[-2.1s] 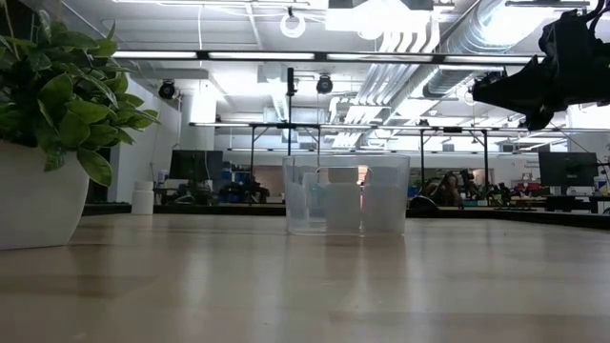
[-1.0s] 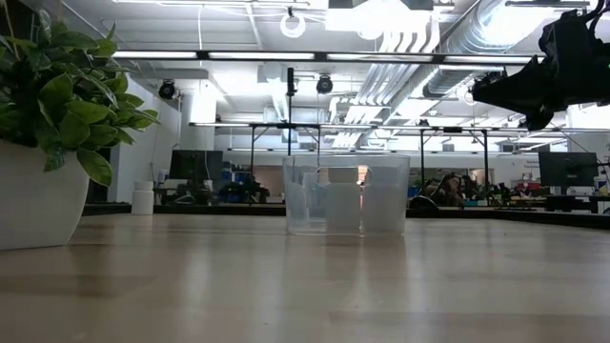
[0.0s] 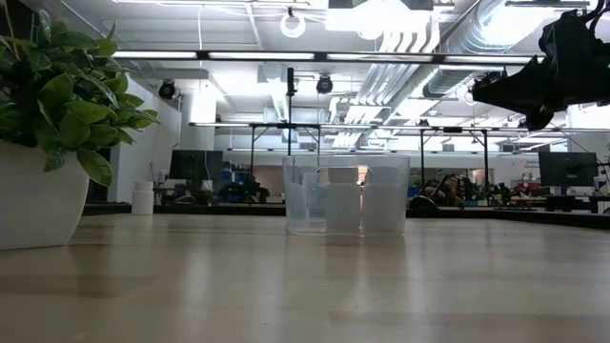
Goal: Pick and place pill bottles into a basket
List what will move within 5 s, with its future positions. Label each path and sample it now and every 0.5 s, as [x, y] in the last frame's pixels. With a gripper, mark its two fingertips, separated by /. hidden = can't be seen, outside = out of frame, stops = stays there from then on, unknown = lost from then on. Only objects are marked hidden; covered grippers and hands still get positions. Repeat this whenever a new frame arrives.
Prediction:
white pill bottle: hidden hidden hidden [205, 27] [304, 66] [348, 85] [349, 106] [337, 159] [334, 179] [326, 197] [324, 200]
robot's left gripper: outside outside outside [226, 42]/[213, 8] [309, 77]/[312, 56] [353, 100]/[361, 88] [349, 112]/[354, 106] [338, 149]/[341, 149] [326, 177]/[327, 180] [325, 186]/[325, 191] [326, 185]/[325, 191]

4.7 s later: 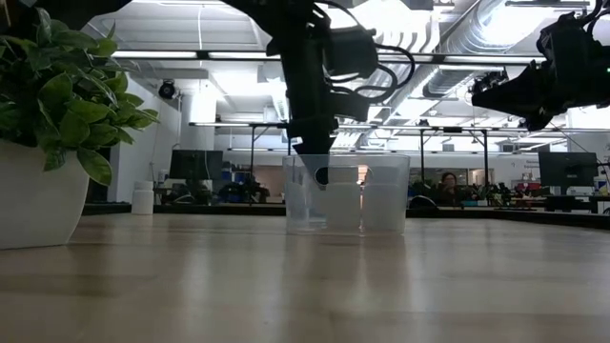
robot's left gripper: [326, 186]/[325, 191] [326, 184]/[325, 191] [323, 182]/[321, 192] [337, 131]/[338, 136] [293, 104]/[306, 108] [259, 63]/[275, 67] [226, 77]/[244, 80] [141, 113]/[169, 109] [150, 140]/[179, 133] [145, 153]/[175, 151] [136, 164]/[166, 167]

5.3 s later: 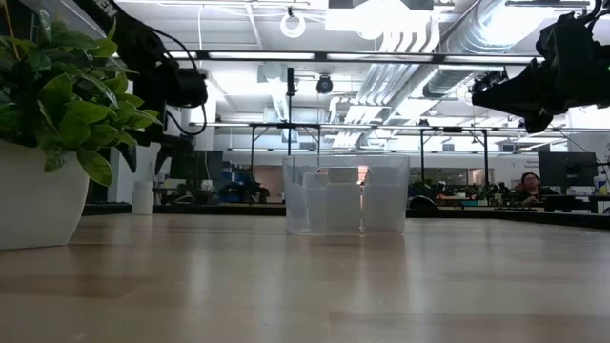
white pill bottle: [143, 198] [143, 198] [143, 198] [143, 198] [143, 198] [145, 198] [147, 198] [157, 198] [178, 200] [195, 205] [209, 206]
robot's left gripper: [134, 169]/[158, 173] [133, 171]/[157, 176] [124, 175]/[159, 184] [127, 182]/[163, 191] [133, 181]/[163, 188] [134, 187]/[160, 193] [137, 187]/[158, 193] [148, 188]/[167, 192] [166, 182]/[172, 183] [184, 181]/[205, 180] [189, 204]/[226, 195]

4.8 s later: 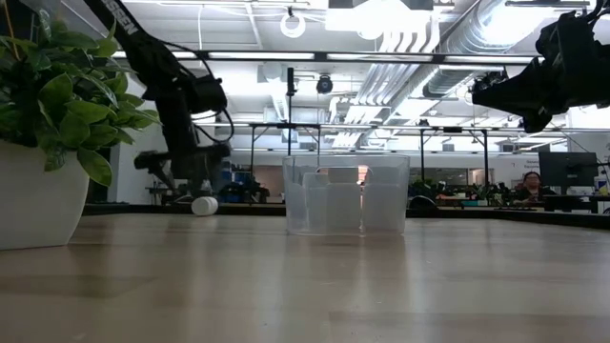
white pill bottle: [205, 206] [216, 206] [209, 206] [197, 206] [209, 183] [220, 160] [272, 97] [298, 101] [300, 127] [308, 134] [318, 136]
robot's left gripper: [176, 193]/[213, 187] [198, 212]/[230, 204] [198, 210]/[224, 209] [187, 212]/[207, 214] [186, 210]/[205, 210] [215, 174]/[229, 168] [275, 105]/[285, 94] [299, 111]/[307, 102] [297, 143]/[303, 140] [301, 153]/[304, 153] [314, 147]/[316, 148]

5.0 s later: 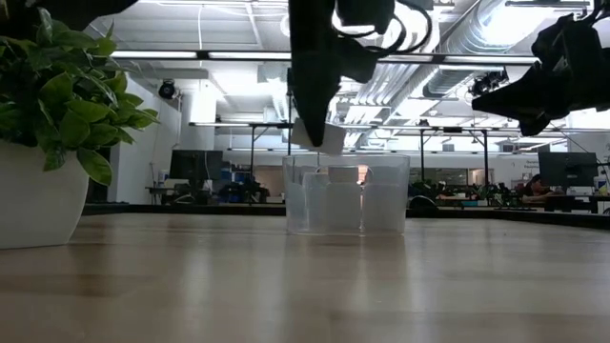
white pill bottle: [318, 136] [307, 155] [299, 170] [298, 178] [296, 191] [293, 205] stops
clear plastic basket: [346, 194] [346, 194] [344, 194] [335, 194] [330, 194] stops
robot's left gripper: [314, 147]/[316, 148] [306, 161]/[307, 164] [294, 179]/[291, 184] [294, 179]/[290, 184] [291, 178]/[285, 183] [330, 137]/[332, 139] outside [311, 42]/[310, 39] [184, 52]/[182, 49] [150, 48]/[147, 45] [144, 60]/[141, 57]
robot's right gripper: [472, 106]/[472, 106] [472, 108]/[472, 108] [472, 110]/[472, 110] [472, 111]/[472, 111] [472, 111]/[472, 111] [472, 111]/[472, 111] [473, 113]/[473, 113] [476, 118]/[476, 118] [475, 111]/[475, 111] [484, 51]/[484, 51] [481, 64]/[481, 64]

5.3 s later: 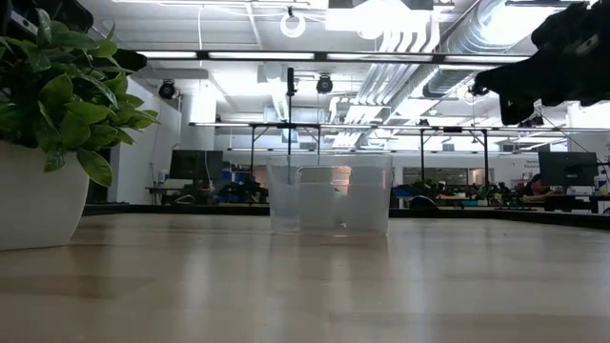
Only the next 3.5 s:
robot's right gripper: [476, 78]/[476, 78] [474, 89]/[474, 89] stops

